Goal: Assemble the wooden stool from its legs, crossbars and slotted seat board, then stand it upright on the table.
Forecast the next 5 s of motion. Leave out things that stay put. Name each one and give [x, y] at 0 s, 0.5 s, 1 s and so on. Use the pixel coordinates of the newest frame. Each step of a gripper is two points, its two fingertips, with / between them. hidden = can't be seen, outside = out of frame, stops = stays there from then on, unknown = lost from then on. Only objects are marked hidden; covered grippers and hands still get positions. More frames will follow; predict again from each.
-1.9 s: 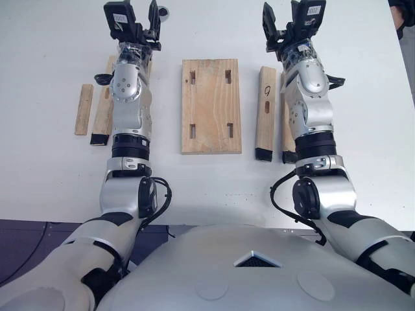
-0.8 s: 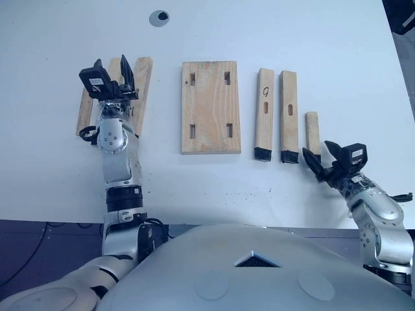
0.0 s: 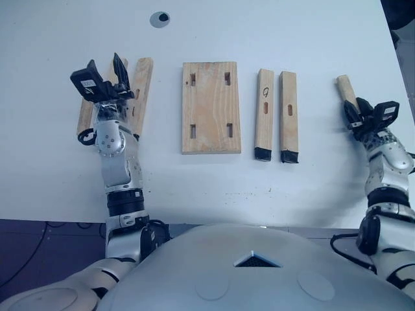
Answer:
short wooden crossbar with black tape: [350, 101] hidden [245, 16] [254, 5] [235, 10] [219, 14] [191, 23] [107, 51] [78, 69] [86, 77] [89, 79]
left gripper: [92, 60]/[115, 53] outside outside outside [230, 0]/[244, 0] [214, 0]/[227, 0] [181, 7]/[193, 6] [95, 41]/[107, 36] [68, 62]/[79, 56] [77, 69]/[88, 65] [79, 72]/[91, 67]
right gripper: [345, 100]/[357, 98] [362, 0]/[378, 0] [259, 8]/[274, 0] [252, 2]/[266, 0] [232, 13]/[245, 0] [218, 33]/[231, 14] [213, 51]/[228, 29] [230, 55]/[253, 29] [237, 57]/[264, 30] [237, 60]/[263, 33] [236, 61]/[263, 34]

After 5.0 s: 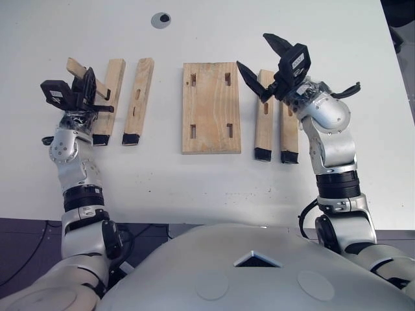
short wooden crossbar with black tape: [89, 79] [88, 79] [92, 79] [94, 79] hidden [171, 3] [177, 7] [184, 14] [194, 15] [215, 35] [211, 68]
wooden leg with black tape: [109, 101] [110, 101] [110, 101] [133, 86] [189, 51] [224, 28] [230, 31] [236, 39] [242, 41] [259, 52] [260, 70]
left gripper: [79, 72]/[91, 67] [88, 87]/[111, 90] [93, 104]/[113, 107] [119, 103]/[136, 105] [177, 77]/[189, 74] [213, 62]/[223, 57] [219, 70]/[228, 67] [222, 79]/[232, 77] [211, 82]/[220, 80] [150, 46]/[156, 40] [129, 29]/[135, 21]
right gripper: [236, 61]/[263, 34] [243, 56]/[271, 30] [245, 59]/[273, 34] [246, 49]/[266, 33] [245, 18]/[247, 22] [244, 0]/[235, 16] [240, 2]/[232, 21] [234, 9]/[230, 27] [236, 15]/[233, 27] [249, 42]/[249, 39] [241, 81]/[244, 64]

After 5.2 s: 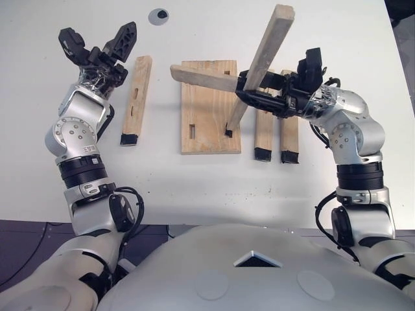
slotted wooden seat board: [211, 106] [211, 106] [211, 106] [210, 107] [205, 106] [202, 105] [202, 104] [203, 101] stops
short wooden crossbar with black tape: [207, 79] [225, 89] [212, 101] [205, 103] [198, 107] [193, 106] [194, 105] [196, 102] stops
wooden leg with black tape: [258, 75] [277, 89] [265, 89] [255, 88] [247, 92] [242, 88] [243, 88] [246, 87] stops
left gripper: [129, 30]/[135, 22] [130, 45]/[136, 38] [128, 60]/[135, 53] [128, 67]/[135, 62] [129, 70]/[136, 64] [129, 69]/[136, 63] [121, 69]/[133, 64] [101, 71]/[125, 69] [99, 78]/[127, 75] [108, 88]/[136, 84] [110, 103]/[135, 95]
right gripper: [235, 93]/[240, 73] [253, 111]/[254, 87] [243, 117]/[242, 94] [237, 117]/[235, 95] [230, 121]/[229, 98] [226, 118]/[225, 96] [234, 112]/[238, 91] [254, 96]/[273, 80] [259, 96]/[284, 84] [255, 106]/[278, 97] [258, 113]/[280, 98]

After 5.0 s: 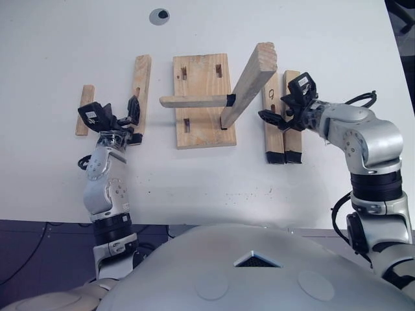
wooden leg with black tape: [247, 87] [247, 87] [247, 87] [248, 88] [250, 95] stops
wooden leg with black tape: [138, 99] [125, 100] stops
wooden leg marked 9: [273, 117] [272, 115] [273, 80] [250, 8] [237, 19] [207, 27] [177, 34] [154, 46] [141, 65] [128, 83] [133, 90]
wooden leg with black tape: [292, 117] [306, 111] [309, 107] stops
left gripper: [110, 103]/[135, 95] [113, 111]/[137, 100] [82, 63]/[114, 56] outside outside outside outside [141, 12]/[160, 19] [144, 43]/[156, 57] [147, 73]/[152, 94] [155, 83]/[158, 107]
right gripper: [258, 113]/[280, 98] [259, 113]/[272, 100] [265, 82]/[276, 67] outside [237, 0]/[243, 0] [255, 0]/[264, 0] [273, 0]/[286, 0] [284, 4]/[299, 3] [285, 14]/[300, 12] [286, 25]/[301, 20] [285, 30]/[300, 25]

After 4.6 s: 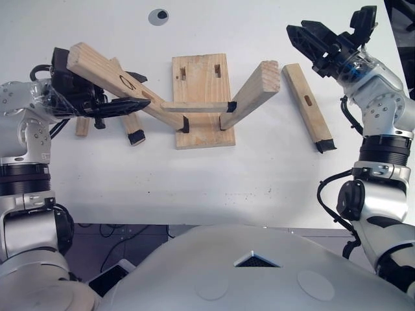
short wooden crossbar with black tape: [198, 106] [199, 107] [201, 107] [204, 107] [207, 108] [209, 106] [207, 105] stops
wooden leg with black tape: [252, 97] [252, 97] [253, 97] [256, 97] [259, 97] [261, 94] [260, 91] [260, 91] [260, 90] stops
wooden leg marked 9: [126, 87] [135, 91] [144, 95] [152, 95] [160, 96] [163, 95] [158, 94] stops
left gripper: [147, 79]/[151, 102] [157, 84]/[160, 109] [166, 89]/[169, 114] [174, 91]/[175, 115] [181, 93]/[182, 116] [183, 91]/[184, 114] [162, 107]/[174, 133] [154, 103]/[165, 132] [159, 99]/[170, 124] [163, 95]/[175, 116] [166, 96]/[178, 115]
right gripper: [287, 27]/[302, 21] [284, 31]/[299, 25] [282, 34]/[297, 29] [279, 37]/[294, 31] [276, 40]/[290, 34] [269, 45]/[283, 39] [267, 57]/[281, 48] [255, 136]/[265, 111] [249, 125]/[259, 102] [243, 116]/[254, 95] [242, 115]/[252, 95]

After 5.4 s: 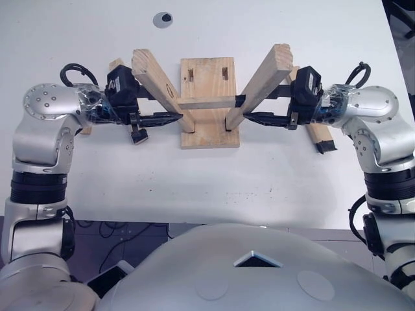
slotted wooden seat board: [209, 102] [209, 101] [209, 101] [209, 101] [210, 101] [208, 101] [208, 102] [209, 105] [211, 108] [211, 112] [211, 116]
short wooden crossbar with black tape: [207, 102] [207, 103] [206, 103] [208, 104] [210, 105] [220, 102] [231, 96] [244, 89] [257, 81] [261, 79] [261, 79]
wooden leg with black tape: [259, 89] [258, 89] [258, 90] [260, 90] [263, 91] [270, 78] [276, 64] [278, 55] [279, 45] [274, 42] [267, 42]
wooden leg marked 9: [163, 91] [162, 91] [161, 91] [162, 93] [164, 96] [177, 101] [196, 105] [218, 108] [240, 111] [260, 111] [270, 110]
left gripper: [172, 97]/[184, 116] [178, 97]/[186, 118] [184, 97]/[189, 121] [177, 95]/[183, 123] [166, 93]/[174, 125] [175, 86]/[186, 121] [177, 74]/[192, 111] [162, 57]/[180, 96] [147, 41]/[168, 80] [148, 54]/[165, 94] [154, 73]/[166, 113]
right gripper: [243, 115]/[252, 96] [242, 116]/[251, 97] [241, 117]/[250, 99] [247, 135]/[255, 110] [254, 156]/[260, 124] [250, 150]/[256, 114] [248, 144]/[253, 108] [252, 150]/[258, 115] [256, 156]/[263, 122] [259, 151]/[267, 118] [261, 143]/[270, 111]

